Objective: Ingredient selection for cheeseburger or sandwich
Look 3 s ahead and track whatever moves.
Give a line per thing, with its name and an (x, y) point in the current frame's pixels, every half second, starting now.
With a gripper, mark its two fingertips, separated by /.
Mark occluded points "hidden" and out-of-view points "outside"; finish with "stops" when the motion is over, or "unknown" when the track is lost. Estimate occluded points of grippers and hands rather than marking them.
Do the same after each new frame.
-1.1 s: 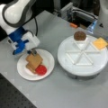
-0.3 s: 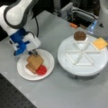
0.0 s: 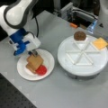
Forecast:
brown bread slice: (35, 62) (39, 61) (42, 61) stops
red tomato slice: (41, 70) (44, 72) (46, 74) stops
gripper: (35, 56)/(36, 56) (33, 57)/(37, 55) (30, 55)/(38, 53) (30, 52)/(38, 49) (28, 45)/(37, 46) (31, 48)/(43, 55) (31, 49)/(43, 56)

